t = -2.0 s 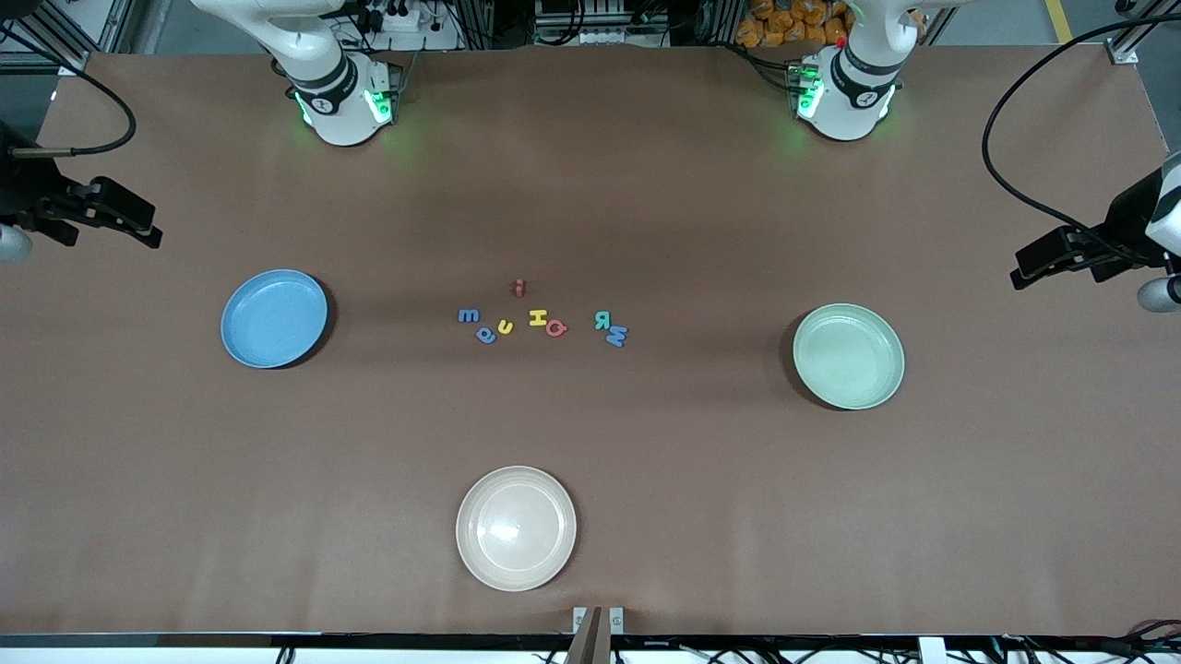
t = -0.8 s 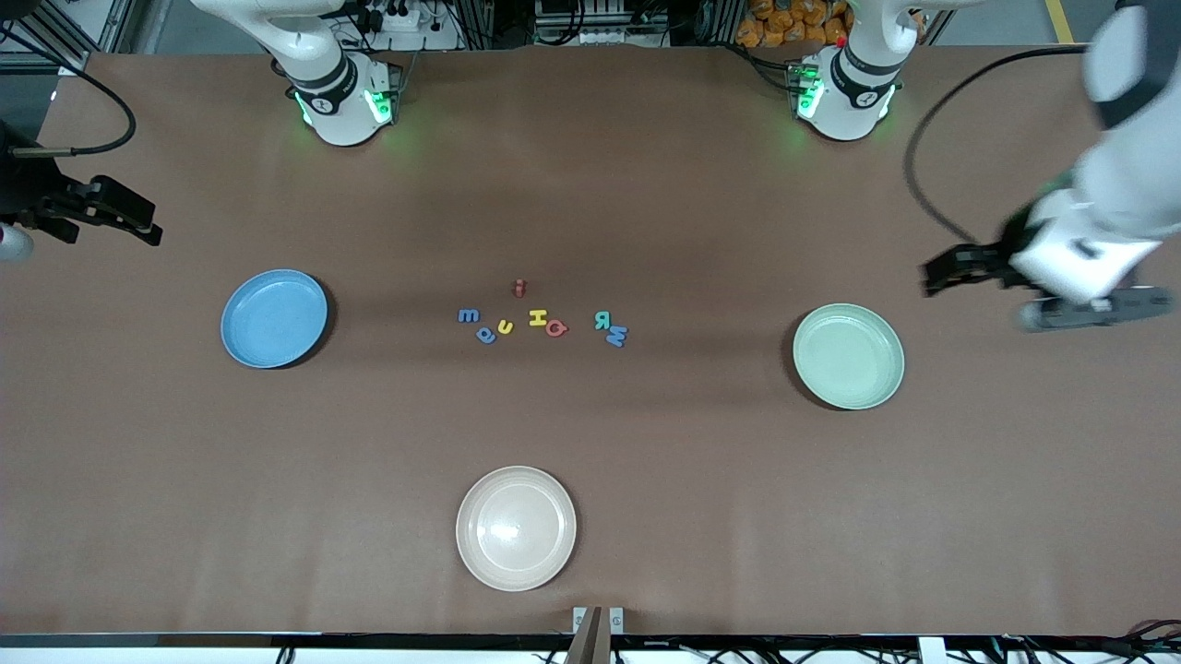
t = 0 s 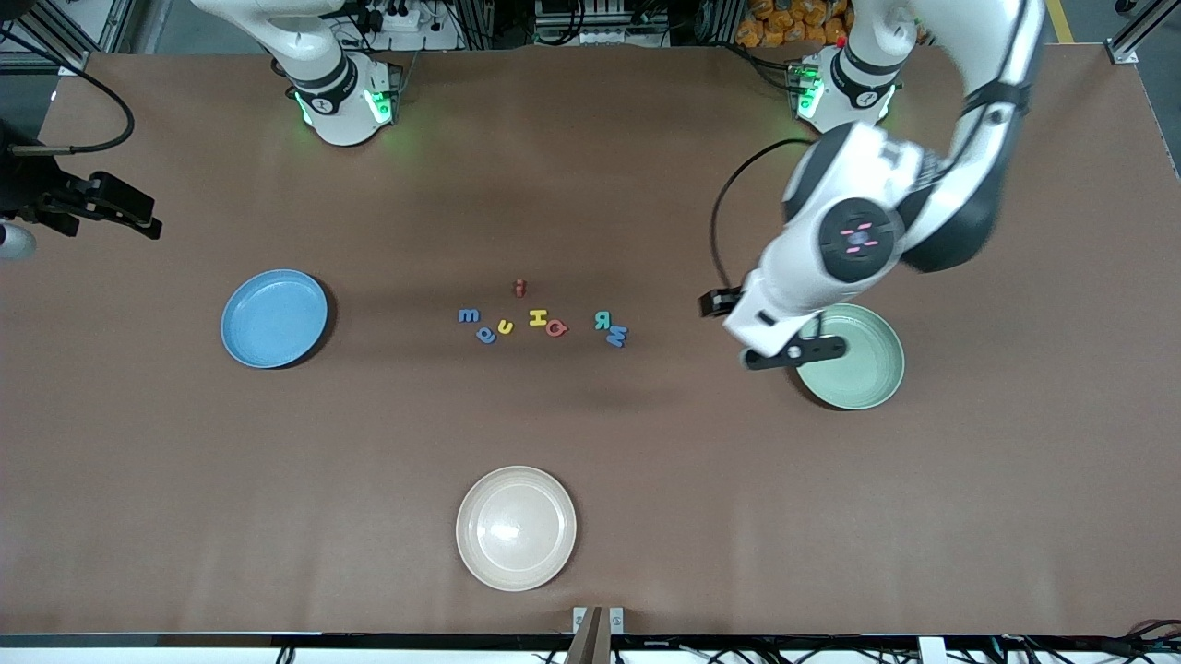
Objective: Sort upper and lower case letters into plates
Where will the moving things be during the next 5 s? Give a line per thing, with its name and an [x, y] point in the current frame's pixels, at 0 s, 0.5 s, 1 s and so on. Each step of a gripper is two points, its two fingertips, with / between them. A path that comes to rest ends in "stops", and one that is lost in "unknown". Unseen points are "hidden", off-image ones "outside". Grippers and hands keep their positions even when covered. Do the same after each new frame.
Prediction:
robot's left gripper: [716, 312]/[774, 303] [661, 338]/[710, 314] [601, 344]/[642, 316] [602, 357]/[634, 322] [602, 359]/[629, 322] [596, 353]/[623, 316] [600, 355]/[627, 319] [600, 355]/[625, 321] [606, 352]/[620, 333] [608, 353]/[621, 337] [631, 371]/[644, 355]
robot's right gripper: [82, 231]/[158, 233] [82, 226]/[158, 229] [77, 226]/[152, 228] [77, 226]/[152, 228] [78, 226]/[154, 227] [81, 227]/[156, 228] [95, 237]/[166, 238] [203, 282]/[266, 277] [297, 309]/[353, 304] [373, 300]/[425, 296] [403, 299]/[452, 296]

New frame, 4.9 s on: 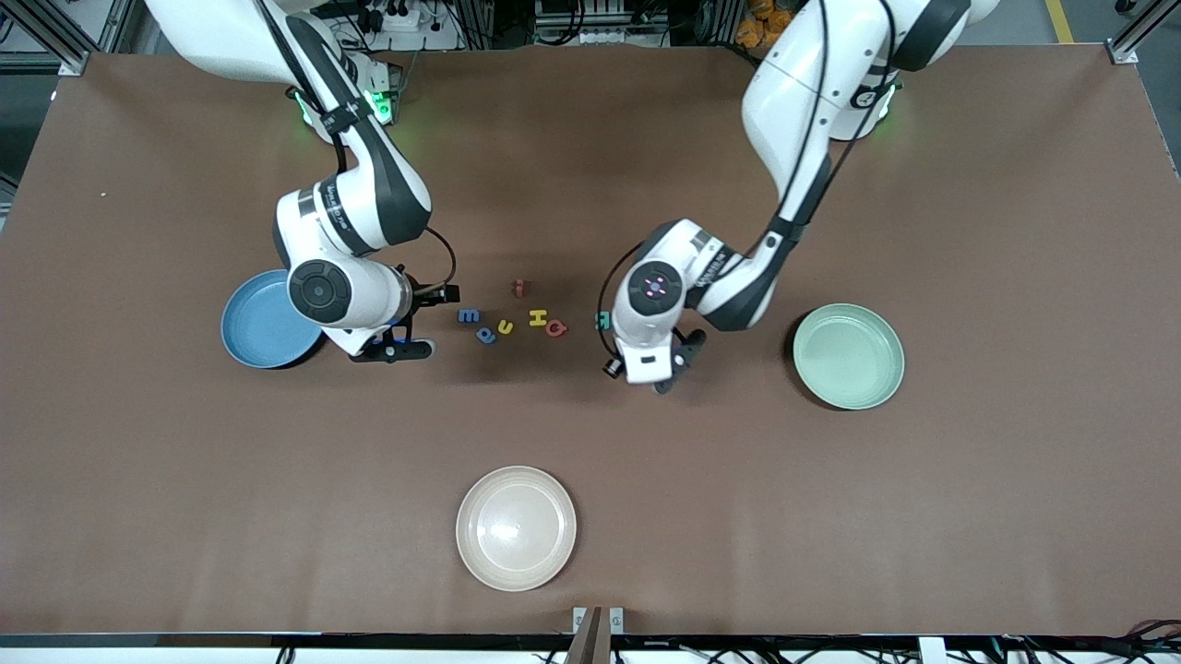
small red letter t: [519, 288] hidden hidden hidden hidden hidden hidden hidden hidden hidden [257, 350]
robot's left gripper: [620, 365]/[633, 348] [676, 382]/[691, 366] [768, 395]/[788, 383] [826, 379]/[848, 371] [852, 374]/[873, 369] [845, 373]/[873, 367] [836, 376]/[884, 366] [822, 374]/[872, 367] [775, 365]/[827, 359] [695, 343]/[748, 343] [623, 330]/[674, 339]
robot's right gripper: [399, 299]/[449, 295] [439, 290]/[488, 288] [483, 292]/[530, 290] [497, 288]/[537, 287] [501, 292]/[533, 291] [512, 292]/[524, 292] [513, 289]/[519, 289] [461, 296]/[468, 297] [346, 314]/[353, 315] [255, 323]/[263, 322] [257, 325]/[272, 322]

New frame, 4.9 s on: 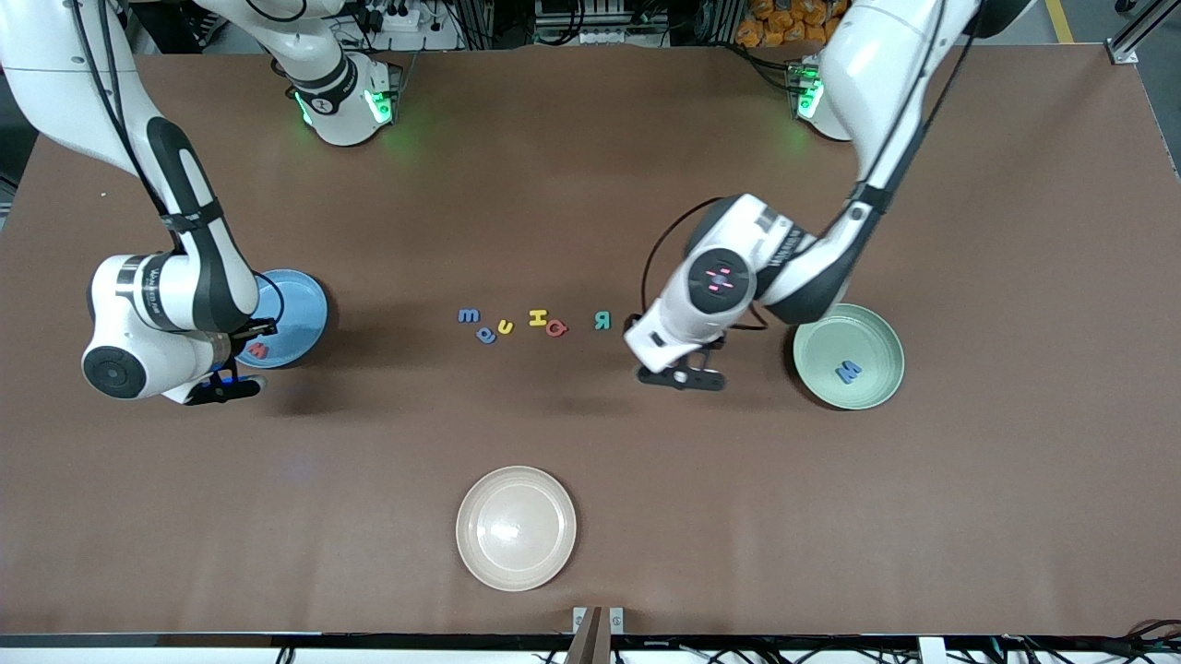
robot's left gripper: [639, 338]/[691, 344] [588, 310]/[639, 321] [563, 305]/[612, 309] [542, 307]/[589, 301] [529, 323]/[575, 317] [521, 314]/[567, 308] stops
robot's right gripper: [257, 324]/[268, 322] [259, 329]/[295, 322] [272, 332]/[315, 322] [291, 328]/[337, 317] [297, 326]/[344, 314] stops

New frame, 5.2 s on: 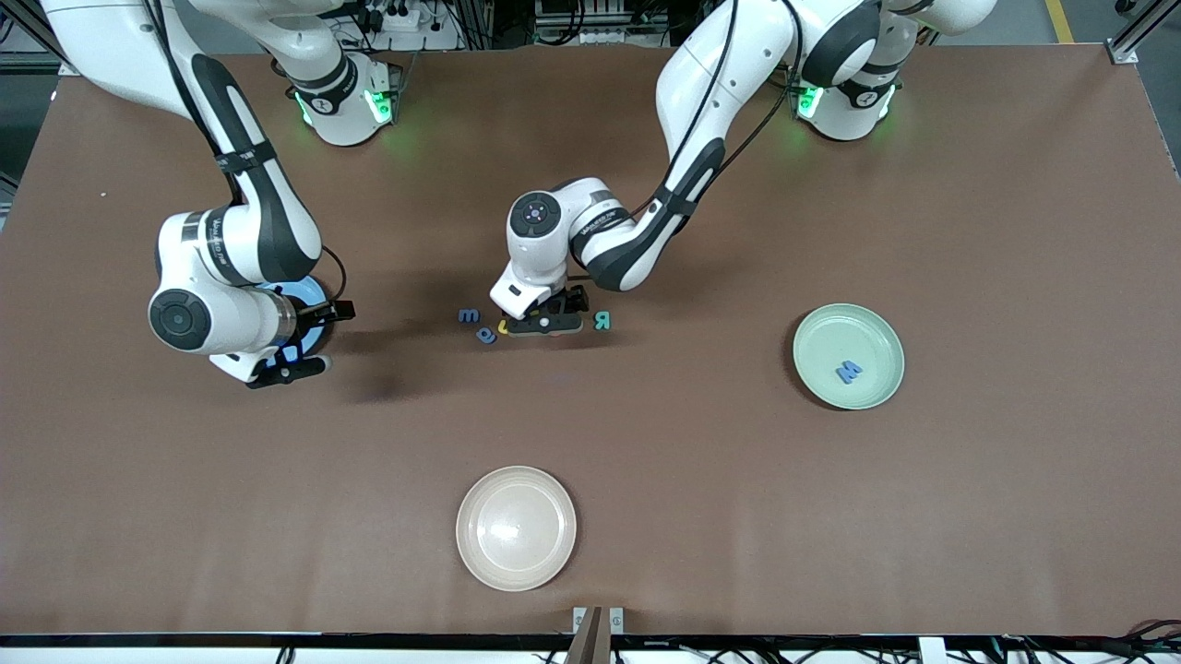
robot's left gripper: [521, 319]/[566, 315] [520, 320]/[565, 316] [521, 320]/[561, 318] [524, 321]/[553, 320] [527, 322]/[547, 321] [532, 321]/[552, 320] [543, 320]/[562, 318] [561, 324]/[580, 323] [611, 342]/[631, 343] [692, 366]/[712, 370] [807, 370]/[829, 376]
robot's right gripper: [301, 325]/[348, 314] [301, 325]/[348, 313] [301, 324]/[348, 313] [301, 324]/[348, 312] [301, 324]/[348, 312] [304, 324]/[350, 312] [319, 320]/[365, 311] [363, 313]/[410, 307] [411, 314]/[458, 311] [437, 313]/[482, 309] [450, 313]/[493, 308]

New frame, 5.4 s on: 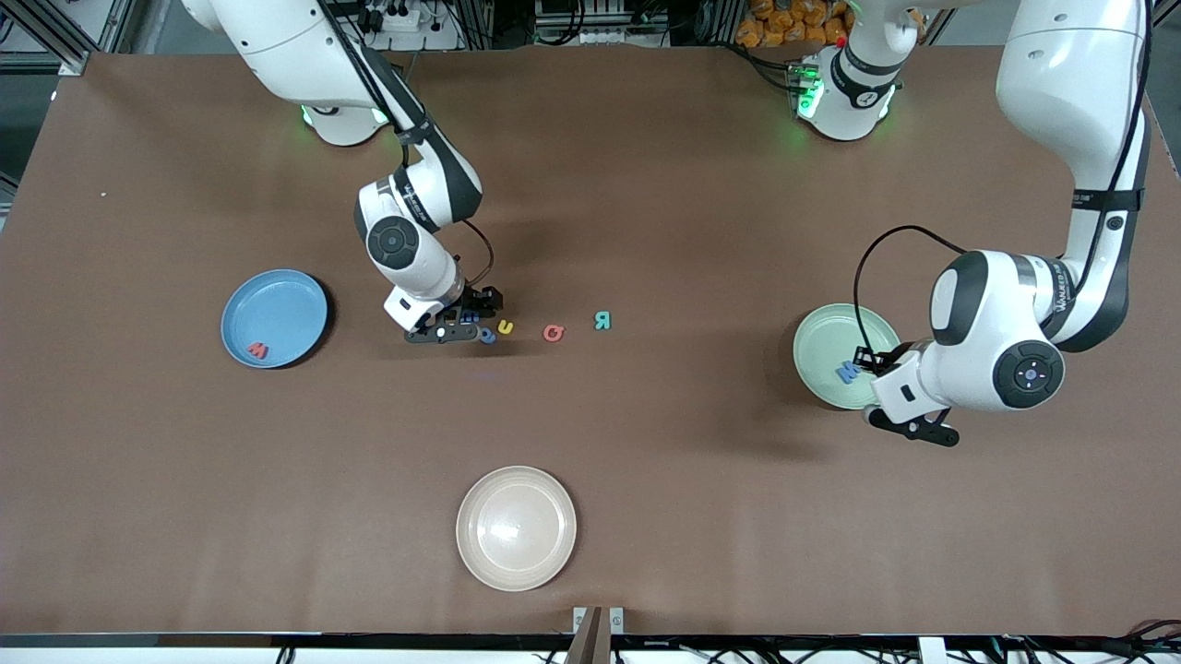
robot's left gripper: [861, 365]/[882, 370] [863, 359]/[883, 364] [847, 358]/[893, 366] [851, 371]/[903, 373] [836, 378]/[890, 374] [753, 362]/[806, 351] [667, 342]/[721, 332] [593, 332]/[646, 324] [550, 328]/[599, 318] [531, 325]/[578, 315] [535, 338]/[582, 334]
robot's right gripper: [450, 314]/[493, 311] [457, 315]/[485, 314] [462, 315]/[481, 315] [425, 313]/[445, 314] [316, 329]/[335, 328] [270, 331]/[290, 328] [264, 331]/[295, 326] [244, 328]/[286, 320] [191, 303]/[238, 295] [180, 288]/[228, 279] [174, 286]/[223, 276]

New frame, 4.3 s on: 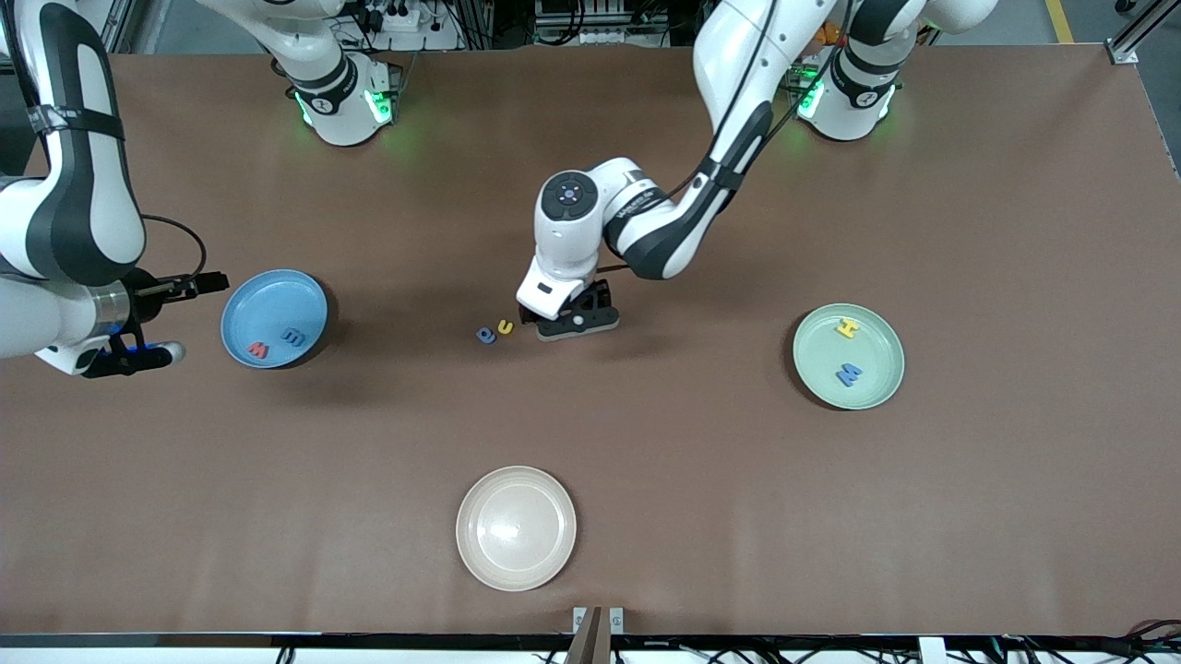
robot's left gripper: [539, 326]/[586, 317] [532, 333]/[578, 327] [533, 337]/[580, 333] [536, 335]/[583, 335] [536, 333]/[582, 334] [536, 331]/[581, 332] [539, 332]/[577, 333] [544, 334]/[563, 334] [545, 334]/[563, 334] [554, 333]/[572, 333] [573, 341]/[592, 339]
robot's right gripper: [178, 290]/[226, 281] [181, 288]/[229, 279] [158, 277]/[210, 268] [177, 284]/[228, 274] [225, 299]/[277, 291] [297, 318]/[347, 311] [335, 319]/[384, 315] [345, 316]/[395, 314] [352, 313]/[401, 311] [366, 311]/[414, 314] [385, 308]/[431, 315]

